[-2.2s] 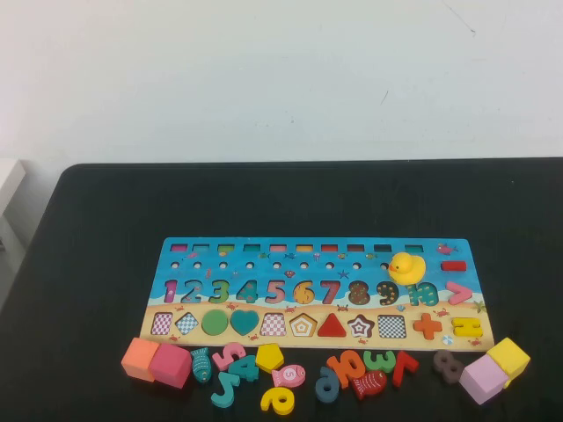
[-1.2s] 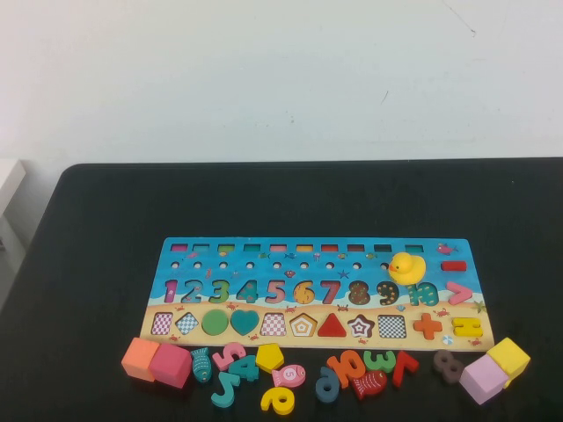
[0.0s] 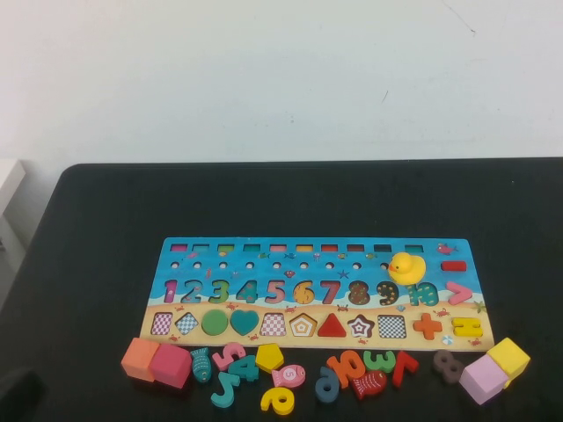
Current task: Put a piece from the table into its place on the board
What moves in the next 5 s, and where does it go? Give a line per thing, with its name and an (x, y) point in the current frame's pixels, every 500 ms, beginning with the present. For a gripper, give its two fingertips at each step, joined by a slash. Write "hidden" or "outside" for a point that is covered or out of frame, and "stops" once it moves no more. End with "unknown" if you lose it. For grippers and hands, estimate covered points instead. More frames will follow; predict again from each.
teal number 4: (245, 368) (245, 368) (245, 368) (245, 368) (245, 368) (245, 368) (245, 368) (244, 369) (243, 370) (238, 375) (231, 381)
teal number 2: (225, 390) (225, 390) (225, 390) (225, 390) (225, 390) (225, 390) (225, 390) (225, 390) (225, 391) (221, 394) (215, 399)
pink fish piece: (289, 376) (289, 376) (289, 376) (289, 376) (289, 376) (289, 376) (289, 376) (289, 376) (287, 379) (286, 386) (286, 388)
robot's left gripper: (39, 378)/(39, 378) (109, 301)/(109, 301) (215, 306)/(215, 306) (248, 359)/(249, 361) (249, 343)/(280, 361) (261, 334)/(288, 346) (260, 337)/(286, 347) (258, 350)/(287, 361) (264, 350)/(288, 358) (256, 358)/(278, 367) (250, 349)/(272, 359)

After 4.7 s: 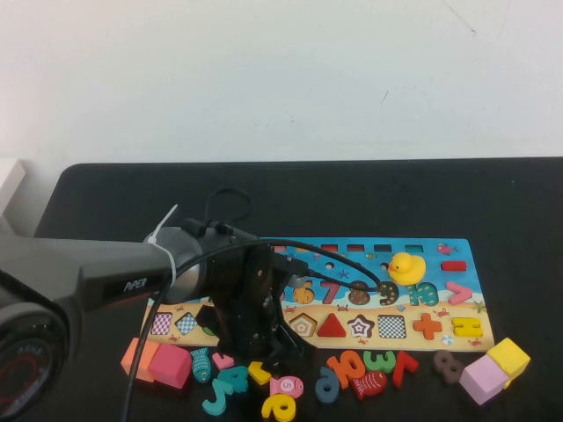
yellow pentagon piece: (261, 370) (259, 341) (294, 326) (296, 319) (298, 315) (298, 317) (298, 325) (298, 327) (299, 327) stops
robot's left gripper: (252, 363)/(274, 371) (251, 330)/(273, 340) (293, 309)/(314, 321) (287, 314)/(308, 323) (291, 306)/(313, 315) (292, 307)/(313, 316) (290, 316)/(310, 325) (291, 319)/(311, 328) (294, 315)/(313, 326) (299, 314)/(317, 327) (296, 318)/(314, 331)

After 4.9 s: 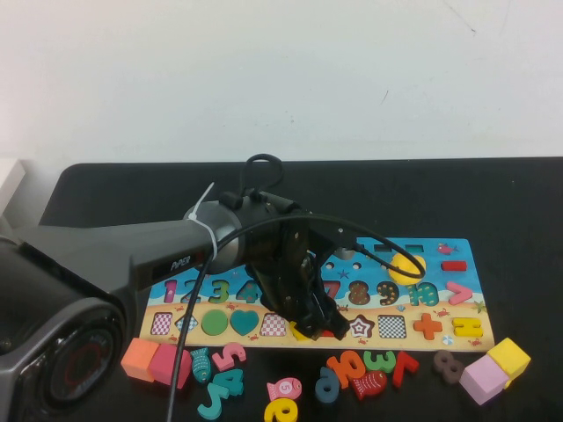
robot's left gripper: (298, 318)/(316, 331) (300, 305)/(319, 318) (295, 309)/(316, 325) (300, 315)/(304, 319) (292, 323)/(292, 323) (292, 336)/(293, 336) (289, 320)/(289, 320) (263, 255)/(263, 255) (164, 343)/(164, 343) (60, 362)/(60, 362) outside

